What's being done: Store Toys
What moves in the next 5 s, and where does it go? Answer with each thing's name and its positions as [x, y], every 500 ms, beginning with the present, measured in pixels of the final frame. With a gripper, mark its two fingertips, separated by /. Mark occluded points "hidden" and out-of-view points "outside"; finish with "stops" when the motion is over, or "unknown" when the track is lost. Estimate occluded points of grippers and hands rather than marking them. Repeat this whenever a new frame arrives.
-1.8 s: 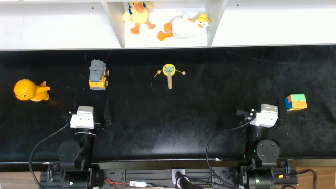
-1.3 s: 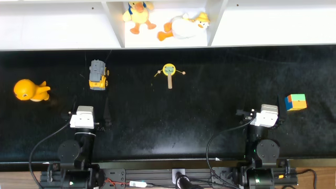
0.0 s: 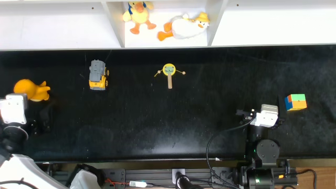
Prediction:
yellow dinosaur toy: [32, 90] [32, 90] [32, 90] [32, 90] [32, 90] [34, 87] [35, 69] [29, 46] [32, 37] [35, 31] [35, 30]
robot's left gripper: [19, 104]/[50, 104] [23, 105]/[51, 107] [12, 103]/[41, 103] [6, 98]/[32, 97] [9, 87]/[34, 87] [28, 86]/[28, 86] [25, 66]/[26, 65] [17, 39]/[18, 38] [24, 30]/[26, 29] [27, 29]/[29, 28] [22, 27]/[36, 24]

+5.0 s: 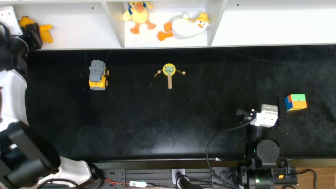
grey and yellow toy truck: [98, 75] [98, 75] [98, 75] [98, 75] [98, 75] [98, 75] [96, 74] [91, 70] [87, 61] [88, 36] [92, 28]
robot's left gripper: [22, 27]/[36, 24] [16, 29]/[43, 23] [17, 35]/[45, 29] [53, 87]/[80, 80] [85, 83]/[109, 82] [85, 79]/[109, 78] [90, 78]/[104, 78] [86, 79]/[100, 79] [78, 68]/[94, 68] [80, 38]/[95, 38] [79, 36]/[104, 36]

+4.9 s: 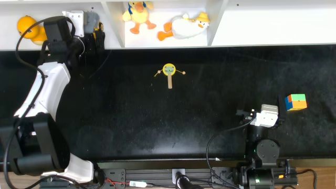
yellow rattle drum: [170, 74] [170, 74] [170, 74] [170, 74] [170, 74] [170, 74] [170, 74] [170, 74] [170, 74] [175, 74] [205, 73]
robot's left gripper: [79, 33]/[103, 34] [73, 69]/[100, 69] [78, 96]/[107, 97] [75, 97]/[104, 97] stops
robot's right gripper: [246, 93]/[277, 96] [246, 93]/[277, 96] [246, 93]/[278, 96] [246, 93]/[277, 96] [246, 93]/[278, 96] [232, 99]/[260, 100] [186, 99]/[211, 96] [166, 89]/[190, 86] [166, 86]/[183, 84] [173, 85]/[174, 85] [208, 91]/[210, 91]

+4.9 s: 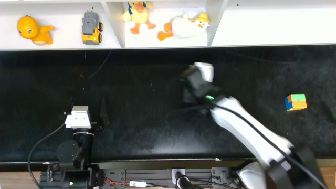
yellow rattle drum: [195, 75] [246, 66] [237, 24] [231, 22] stops
multicoloured puzzle cube: [296, 102] [296, 102] [296, 102] [296, 102] [296, 102] [296, 102] [296, 102] [296, 102] [296, 102] [296, 102] [298, 89]
robot's right gripper: [195, 89]/[197, 89] [241, 82]/[243, 82] [235, 38]/[237, 38] [219, 40]/[242, 37] [229, 94]/[258, 91] [235, 112]/[265, 111] [253, 103]/[285, 99] [294, 105]/[325, 105] [288, 111]/[317, 111] [286, 104]/[314, 105] [288, 104]/[304, 104]

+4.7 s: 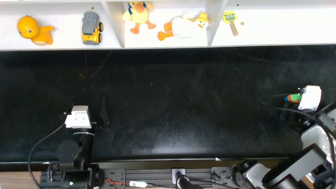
multicoloured puzzle cube: [296, 102] [299, 81] [302, 59] [304, 40] [300, 31] [297, 26] stops
robot's right gripper: [285, 104]/[311, 105] [289, 103]/[304, 104] [288, 81]/[303, 81] [298, 39]/[314, 40] [285, 26]/[313, 28] [276, 62]/[304, 66] [233, 95]/[260, 95] [236, 94]/[266, 94] [240, 94]/[271, 94] stops

